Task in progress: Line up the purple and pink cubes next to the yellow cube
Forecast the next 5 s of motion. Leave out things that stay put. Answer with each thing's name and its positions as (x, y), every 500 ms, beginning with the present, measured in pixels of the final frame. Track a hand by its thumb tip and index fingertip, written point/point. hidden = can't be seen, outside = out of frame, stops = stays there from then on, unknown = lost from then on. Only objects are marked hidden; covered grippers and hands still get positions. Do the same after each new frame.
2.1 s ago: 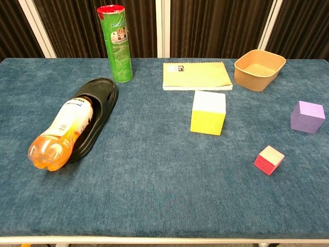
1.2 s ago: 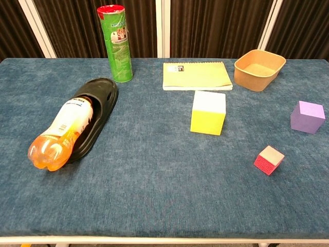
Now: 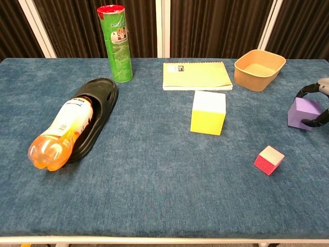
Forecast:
purple cube: (305, 114) (276, 112) (246, 118) (245, 119) (247, 118) (249, 119) (249, 120) (247, 120) (245, 120) (240, 120) (227, 120)
yellow cube: (208, 113) (208, 113) (208, 113) (208, 113) (208, 113) (208, 113) (208, 113) (208, 113) (208, 113) (208, 113) (202, 113)
five-fingered robot hand: (303, 121)/(295, 101) (277, 120)/(267, 98) (247, 126)/(235, 104) (250, 125)/(237, 102) (264, 116)/(247, 84) (273, 115)/(256, 82) (270, 120)/(251, 86) (265, 124)/(245, 89) (265, 125)/(245, 89) (256, 120)/(233, 85) (242, 119)/(218, 85)

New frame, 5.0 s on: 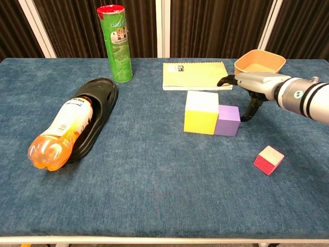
small pink cube: (269, 160) (269, 160) (269, 160) (269, 160) (271, 151) (275, 122) (255, 122) (247, 124) (247, 124) (246, 125) (241, 125)
five-fingered robot hand: (242, 119)/(218, 85) (243, 118)/(225, 81) (284, 138)/(259, 111) (288, 166)/(260, 141) (282, 155)/(267, 140) (283, 127)/(273, 112) (262, 127)/(253, 107) (258, 128)/(245, 99) (268, 119)/(253, 83) (258, 124)/(240, 88) (251, 127)/(233, 90)

